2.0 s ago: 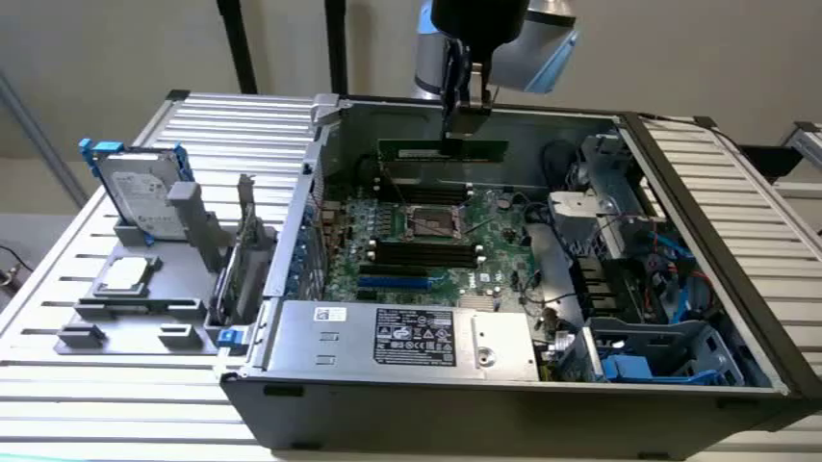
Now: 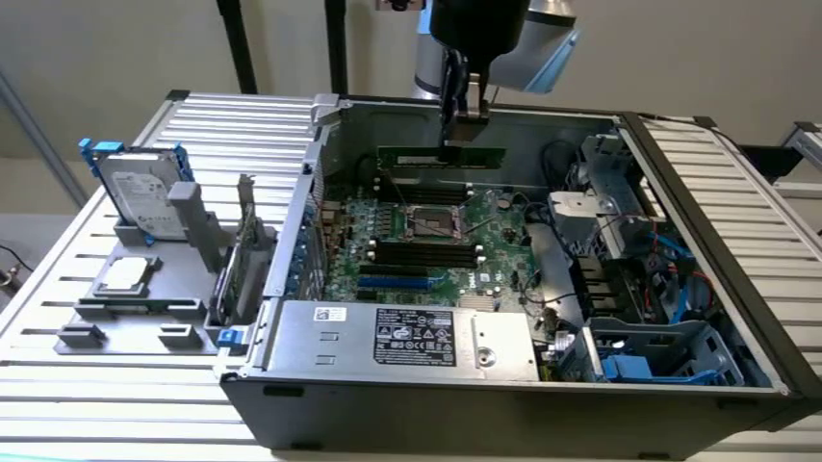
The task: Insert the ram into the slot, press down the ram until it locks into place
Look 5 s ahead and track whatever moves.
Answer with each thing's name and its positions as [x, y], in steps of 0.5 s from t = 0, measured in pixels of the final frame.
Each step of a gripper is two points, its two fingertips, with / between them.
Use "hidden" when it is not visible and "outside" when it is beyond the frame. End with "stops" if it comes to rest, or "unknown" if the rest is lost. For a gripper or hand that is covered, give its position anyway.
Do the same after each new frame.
green RAM stick: [441, 158] [439, 164] [437, 171] [436, 177] [434, 184] [434, 189] [433, 195] [433, 201] [433, 206] [432, 212] [431, 218]
gripper: [454, 144]/[454, 145] [451, 150]/[452, 152] [450, 156]/[450, 158] [448, 163]/[449, 164] [447, 169]/[447, 170] [446, 175]/[446, 176] [445, 181]/[445, 182] [444, 186]/[444, 188] [443, 192]/[444, 194] [442, 198]/[443, 199] [442, 203]/[442, 205]

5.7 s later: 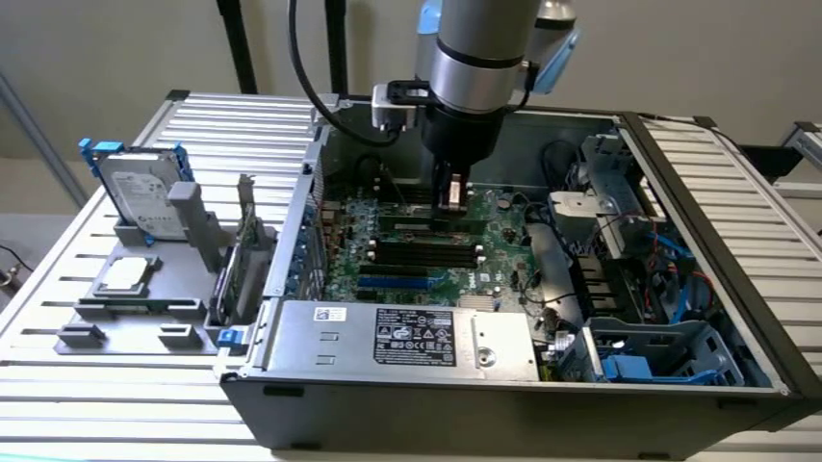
green RAM stick: [430, 226] [429, 230] [428, 234] [428, 239] [427, 243] stops
gripper: [440, 210]/[440, 212] [439, 215]/[439, 217] [438, 220]/[438, 222] [437, 225]/[437, 227] [436, 228]/[436, 230] stops

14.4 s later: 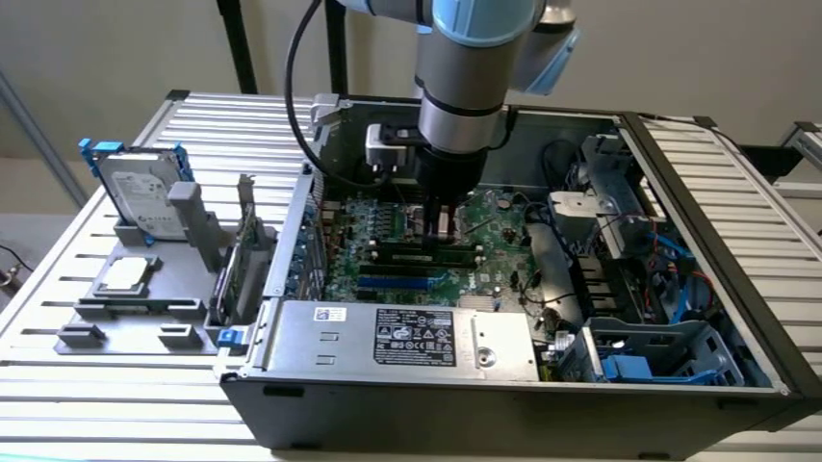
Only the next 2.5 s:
gripper: [431, 235]/[431, 235] [430, 237]/[430, 237] [433, 226]/[433, 226] [436, 214]/[436, 214] stops

